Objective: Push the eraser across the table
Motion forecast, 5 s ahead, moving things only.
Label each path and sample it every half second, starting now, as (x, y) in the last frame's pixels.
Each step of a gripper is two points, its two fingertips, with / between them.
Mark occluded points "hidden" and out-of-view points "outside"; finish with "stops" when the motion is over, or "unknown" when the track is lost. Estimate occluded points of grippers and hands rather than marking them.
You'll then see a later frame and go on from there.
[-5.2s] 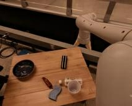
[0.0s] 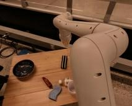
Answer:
black and white striped eraser: (64, 62) (64, 62) (64, 62) (63, 62) (63, 62) (63, 62) (62, 62) (62, 62) stops
robot's right gripper: (66, 46)/(67, 46) (70, 49)/(71, 49) (74, 52)/(74, 53) (69, 53)/(70, 54) (68, 54)/(69, 54) (66, 54)/(67, 55) (68, 55)/(68, 56) (69, 57)/(70, 58) (71, 61)/(72, 62) (67, 60)/(68, 61) (64, 61)/(65, 61)

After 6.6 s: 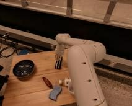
black and white striped eraser: (59, 62) (58, 62) (57, 62) (56, 62) (55, 62) (54, 62) (53, 62) (53, 62) stops
robot's right gripper: (57, 60)/(58, 61) (61, 57)/(62, 58) (62, 61)/(63, 62) (62, 63)/(64, 64) (59, 64)/(60, 65) (55, 65)/(56, 66) (52, 65)/(53, 66) (58, 64)/(59, 65) (62, 62)/(63, 62) (59, 61)/(59, 61) (60, 61)/(61, 62)

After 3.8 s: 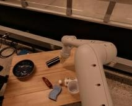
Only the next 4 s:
robot's right gripper: (62, 63)/(63, 64) (59, 60)/(60, 61) (59, 61)/(60, 62) (60, 62)/(60, 63) (57, 62)/(58, 63) (54, 62)/(55, 63) (52, 62)/(53, 62) (49, 61)/(50, 61) (49, 60)/(50, 60)

